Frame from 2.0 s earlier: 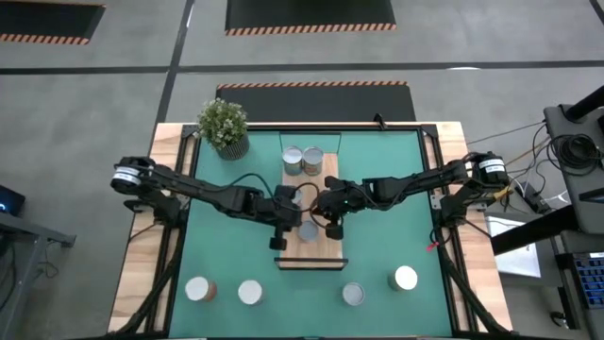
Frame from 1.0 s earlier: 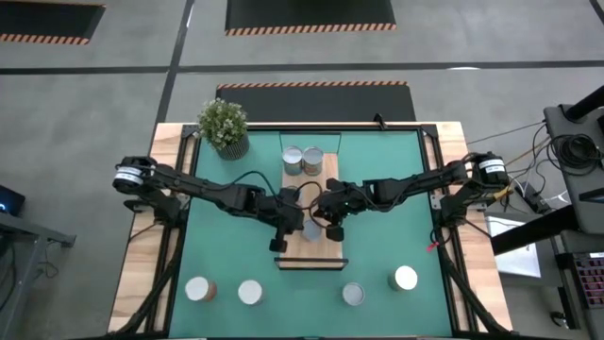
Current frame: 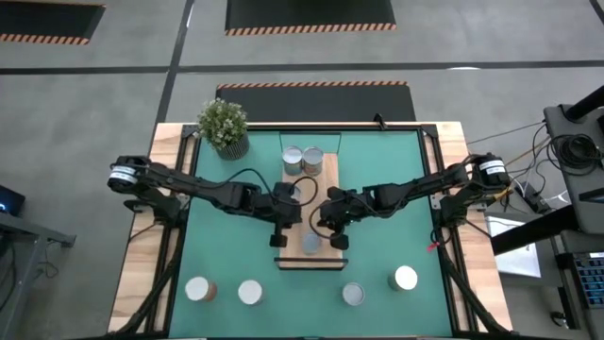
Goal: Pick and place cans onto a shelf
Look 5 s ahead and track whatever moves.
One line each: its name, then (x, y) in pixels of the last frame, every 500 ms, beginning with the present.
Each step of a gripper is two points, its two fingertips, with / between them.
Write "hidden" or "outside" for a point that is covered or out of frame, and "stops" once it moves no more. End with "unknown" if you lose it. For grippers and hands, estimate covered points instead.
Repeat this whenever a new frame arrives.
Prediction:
robot's left gripper: (301, 221)/(301, 221) (297, 230)/(297, 230) (283, 218)/(283, 218) (265, 204)/(265, 204) (264, 204)/(264, 204) (264, 204)/(264, 204) (264, 204)/(264, 204) (264, 204)/(264, 204) (264, 203)/(264, 203) (264, 203)/(264, 203) (258, 200)/(258, 200)
robot's right gripper: (317, 225)/(317, 225) (320, 219)/(320, 219) (313, 219)/(313, 219) (313, 229)/(313, 229) (312, 237)/(312, 237) (309, 241)/(309, 241) (305, 237)/(305, 237) (304, 237)/(304, 237) (314, 235)/(314, 235) (311, 236)/(311, 236) (296, 232)/(296, 232)

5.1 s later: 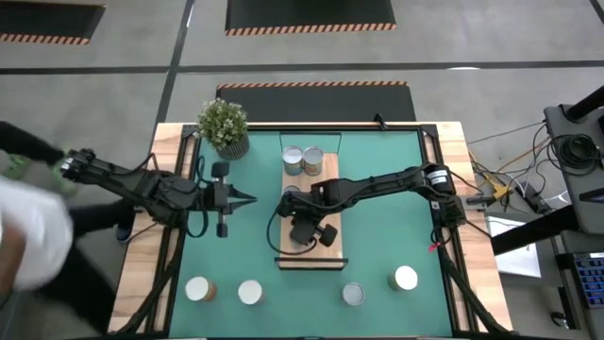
robot's right gripper: (296, 232)/(296, 232) (306, 223)/(306, 223) (315, 230)/(315, 230) (304, 232)/(304, 232) (302, 239)/(302, 239) (302, 232)/(302, 232) (318, 225)/(318, 225) (350, 256)/(350, 256) (404, 284)/(404, 284) (411, 281)/(411, 281) (411, 282)/(412, 271)

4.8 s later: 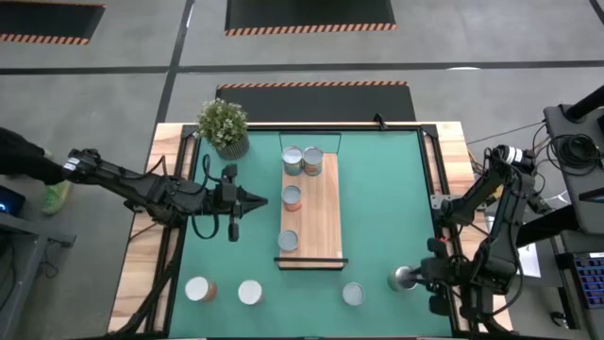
green labeled can: (403, 279) (403, 279) (403, 279) (403, 277) (402, 266) (388, 228) (368, 201) (348, 178) (334, 175) stops
robot's right gripper: (411, 281)/(411, 276) (410, 288)/(412, 265) (408, 292)/(410, 266) (406, 291)/(409, 268) (405, 278)/(412, 259) (389, 234)/(399, 218) (364, 194)/(377, 181) (343, 179)/(356, 166) (329, 182)/(344, 170) (326, 177)/(342, 167) (325, 178)/(342, 169)

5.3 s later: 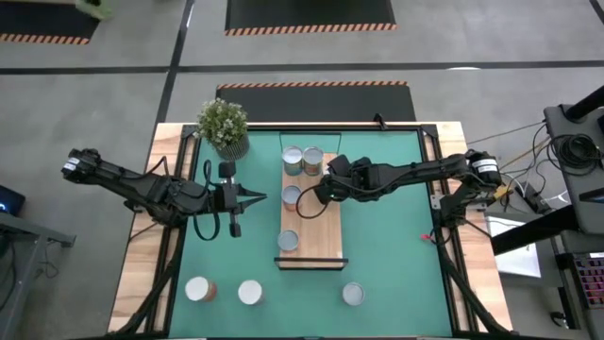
robot's right gripper: (325, 178)/(341, 169) (324, 180)/(339, 171) (322, 182)/(339, 172) (317, 178)/(335, 167) (322, 171)/(337, 157) (326, 170)/(326, 170) (323, 170)/(323, 170) (329, 171)/(329, 171) (334, 177)/(334, 177) (325, 172)/(325, 172) (326, 175)/(326, 175)

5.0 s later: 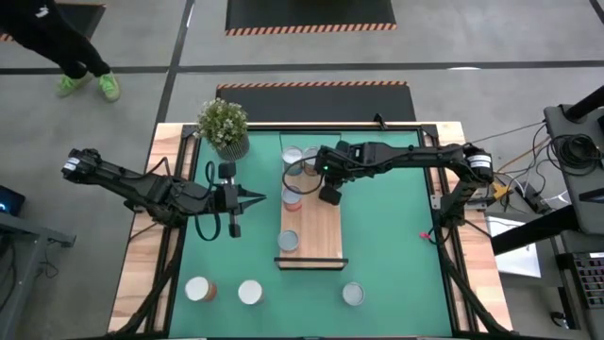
robot's right gripper: (326, 175)/(326, 175) (329, 170)/(329, 170) (325, 180)/(325, 180) (324, 176)/(324, 175) (325, 171)/(325, 171) (329, 173)/(329, 173) (328, 166)/(328, 166) (326, 159)/(326, 159) (343, 180)/(343, 180) (339, 173)/(339, 173) (336, 171)/(336, 171)

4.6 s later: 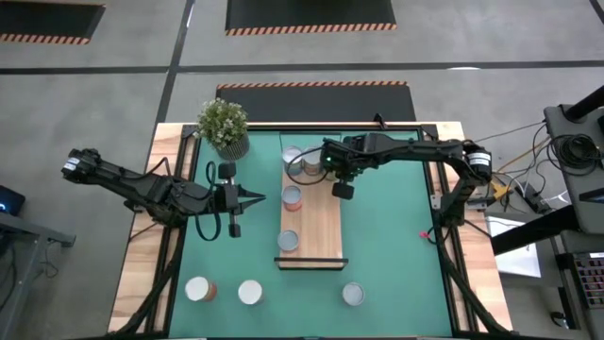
robot's right gripper: (339, 172)/(339, 172) (336, 171)/(336, 171) (335, 167)/(335, 167) (334, 166)/(334, 166) (333, 167)/(333, 167) (318, 171)/(318, 171) (300, 161)/(300, 161) (290, 152)/(290, 152) stops

